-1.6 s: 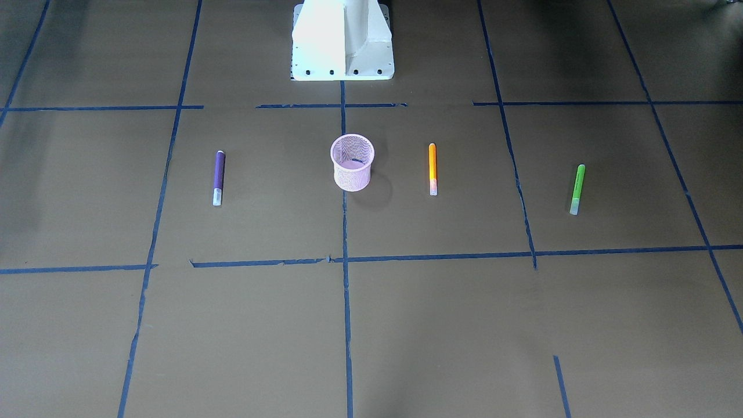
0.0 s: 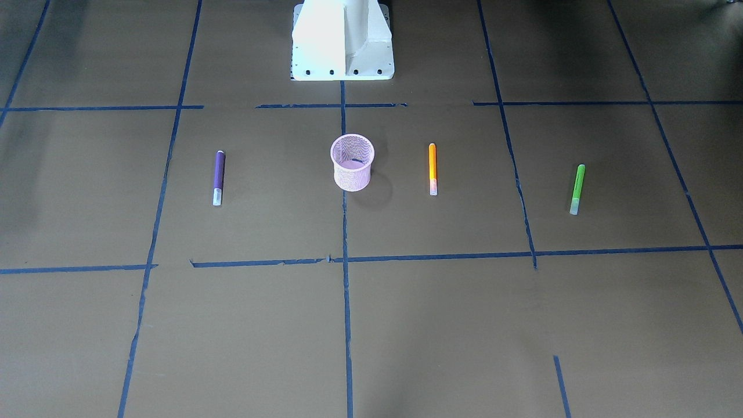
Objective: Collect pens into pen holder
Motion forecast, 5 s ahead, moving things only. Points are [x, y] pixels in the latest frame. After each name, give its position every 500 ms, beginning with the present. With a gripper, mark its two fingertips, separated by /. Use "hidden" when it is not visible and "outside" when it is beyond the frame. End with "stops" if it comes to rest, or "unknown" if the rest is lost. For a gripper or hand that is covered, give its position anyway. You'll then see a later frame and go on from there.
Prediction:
green highlighter pen: [577, 189] [577, 189] [577, 189] [577, 189] [577, 189] [577, 189] [577, 189] [578, 189] [578, 189] [575, 189] [521, 181]
robot's left gripper: outside [727, 158]/[685, 145] [659, 171]/[622, 152] [621, 190]/[585, 172] [602, 200]/[567, 182] [593, 200]/[567, 186] [587, 198]/[570, 189] [584, 197]/[571, 190] [583, 195]/[574, 191] [577, 194]/[571, 190] [535, 189]/[528, 186]

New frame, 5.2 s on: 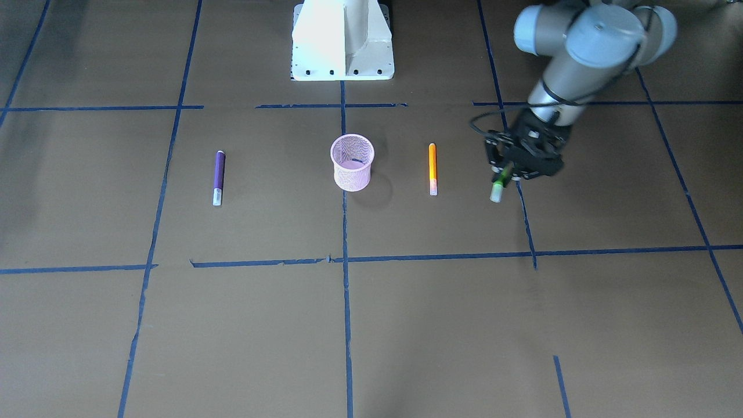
green highlighter pen: [503, 178] [444, 162] [384, 146] [357, 149] [354, 158] stops
robot's left gripper: [504, 184]/[497, 181] [416, 161]/[408, 158] [367, 145]/[359, 142] [357, 152]/[350, 149] [358, 158]/[346, 155] [386, 164]/[345, 153] [429, 177]/[385, 166] stops

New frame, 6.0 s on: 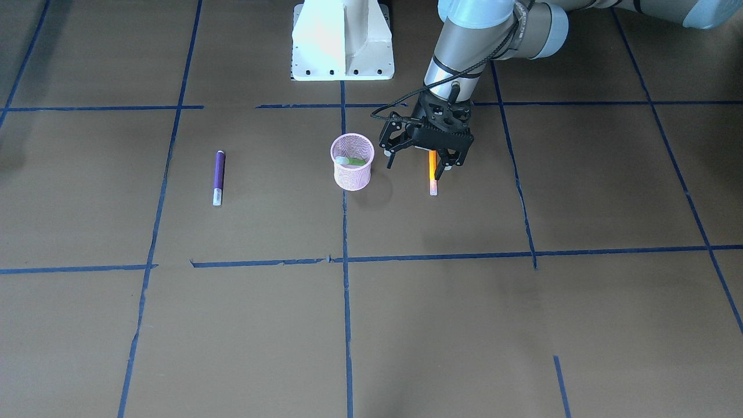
yellow highlighter pen: hidden hidden hidden [33, 171] [168, 169] [279, 135] [325, 128] [340, 135] [350, 143] [352, 152] [353, 160]
robot's left gripper: [434, 176]/[390, 166] [434, 176]/[390, 165] [434, 176]/[390, 165] [445, 175]/[401, 165] [468, 179]/[426, 170] [473, 181]/[431, 173] [472, 181]/[431, 172] [472, 180]/[430, 172] [471, 180]/[430, 172] [469, 179]/[428, 170] [464, 171]/[424, 161]
robot's right gripper: outside outside outside [22, 189]/[14, 192] [169, 177]/[161, 181] [289, 136]/[280, 140] [331, 126]/[323, 128] [354, 139]/[346, 141] [355, 142]/[346, 145] [368, 132]/[334, 141] [356, 125]/[313, 139]

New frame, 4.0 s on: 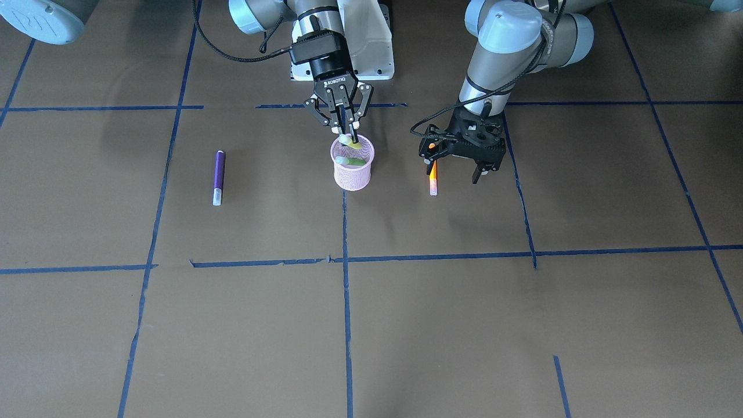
yellow highlighter pen: [349, 143] [351, 151] [353, 159] stops
orange highlighter pen: [433, 168] [433, 168] [433, 168] [433, 168] [433, 168] [433, 168] [433, 168] [434, 169] [432, 169] [405, 161] [379, 154]
robot's left gripper: [471, 180]/[430, 172] [469, 179]/[428, 171] [464, 171]/[424, 162] [460, 165]/[422, 157] [456, 171]/[420, 164] [447, 174]/[424, 169] [446, 175]/[426, 171] [444, 175]/[429, 172] [436, 176]/[429, 174] [424, 178]/[416, 176] [391, 166]/[382, 163]
robot's right gripper: [355, 142]/[346, 144] [367, 134]/[335, 142] [359, 123]/[316, 137] [299, 154]/[256, 167] [230, 165]/[186, 177] [186, 160]/[143, 174] [182, 160]/[139, 173] [182, 160]/[139, 173] [180, 160]/[137, 173] [170, 158]/[127, 171] [167, 159]/[123, 172]

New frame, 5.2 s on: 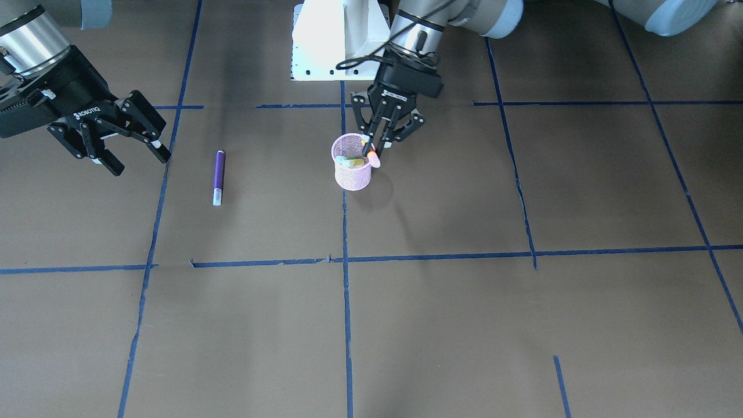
orange highlighter pen: [369, 151] [363, 151] [357, 151] [356, 155] [356, 159] stops
robot's left gripper: [375, 158]/[366, 156] [361, 156]/[353, 153] [361, 155]/[352, 152] [369, 154]/[343, 146] [381, 158]/[349, 147] [449, 180]/[417, 170] [479, 175]/[447, 164] [479, 170]/[447, 159] stops
robot's right gripper: [167, 159]/[123, 172] [167, 161]/[124, 173] [167, 162]/[123, 173] [168, 160]/[125, 172] [191, 159]/[147, 165] [214, 160]/[170, 163] [224, 173]/[184, 176] [240, 178]/[204, 181] [238, 176]/[210, 178] stops

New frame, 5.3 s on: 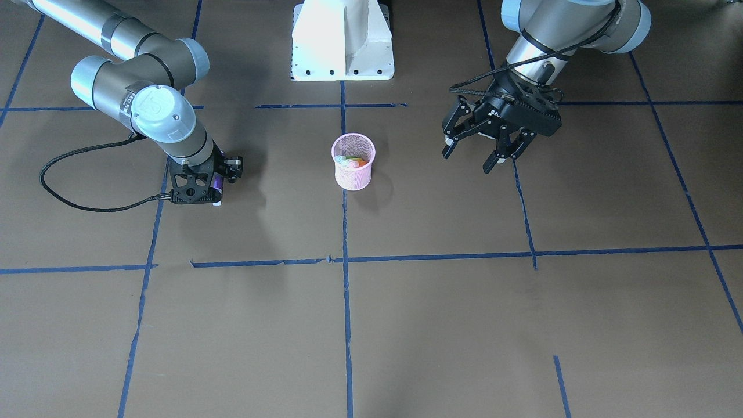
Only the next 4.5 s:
purple highlighter pen: [218, 178] [219, 178] [245, 170] [287, 155] [329, 140] [339, 144] [345, 151] [349, 155] stops
robot's left gripper: [483, 170]/[446, 156] [483, 170]/[445, 156] [483, 169]/[445, 155] [483, 169]/[445, 155] [485, 170]/[446, 156] [485, 170]/[447, 156] [485, 171]/[446, 157] [496, 175]/[458, 162] [555, 181]/[515, 168] [642, 187]/[599, 173]
robot's right gripper: [231, 179]/[209, 181] [226, 180]/[217, 181] [230, 175]/[222, 175] [278, 152]/[270, 153] [337, 137]/[329, 139] [350, 138]/[342, 140] [350, 144]/[339, 146] [363, 119]/[327, 129] [303, 137]/[260, 150] [176, 171]/[129, 184]

